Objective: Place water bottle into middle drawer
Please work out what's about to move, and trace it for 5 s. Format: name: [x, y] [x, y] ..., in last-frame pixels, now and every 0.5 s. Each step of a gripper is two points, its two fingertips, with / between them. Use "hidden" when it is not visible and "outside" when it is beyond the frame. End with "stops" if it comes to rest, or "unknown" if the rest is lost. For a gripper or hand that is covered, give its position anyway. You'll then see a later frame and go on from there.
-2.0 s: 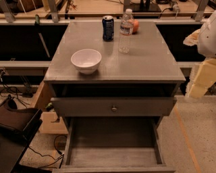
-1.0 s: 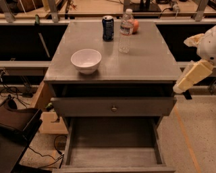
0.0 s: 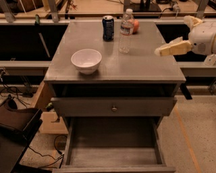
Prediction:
clear plastic water bottle: [126, 32] [126, 32] [126, 32] [126, 32] [126, 32] [126, 32] [126, 32] [124, 32] [123, 32] [124, 23] [133, 13]
robot gripper: [156, 52]/[185, 19] [155, 49]/[187, 16] [149, 45]/[180, 18] [134, 38]/[160, 23] [127, 33]/[151, 24] [122, 31]/[144, 18] [116, 31]/[134, 19] [118, 29]/[128, 21] [117, 28]/[125, 21] [118, 19]/[125, 11] outside

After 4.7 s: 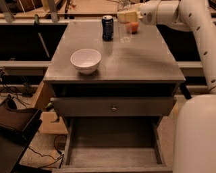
clear plastic water bottle: [125, 19] [137, 10] [148, 2] [147, 17] [150, 32] [148, 35] [146, 41] [138, 60] [124, 97] [122, 119] [123, 128]
robot gripper: [118, 16]/[125, 8] outside outside [141, 7]/[150, 3] [140, 28]/[149, 13] [138, 32]/[146, 16] [136, 39]/[144, 23] [129, 59]/[138, 43] [116, 98]/[128, 83] [116, 120]/[125, 105] [117, 129]/[126, 114]

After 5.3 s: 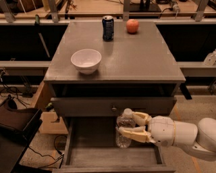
clear plastic water bottle: [125, 129] [112, 136] [99, 146] [93, 149] [90, 150] [90, 146] [90, 139] [92, 141] [91, 143] [91, 145] [91, 145]
robot gripper: [119, 130]/[128, 115] [106, 137]/[115, 122] [94, 147]/[102, 133] [88, 150]/[95, 136] [86, 151]/[91, 137] [86, 147]/[92, 134] [87, 140]/[92, 128] [87, 142]/[93, 130] [87, 145]/[92, 132] [86, 146]/[91, 134] [86, 147]/[91, 134]

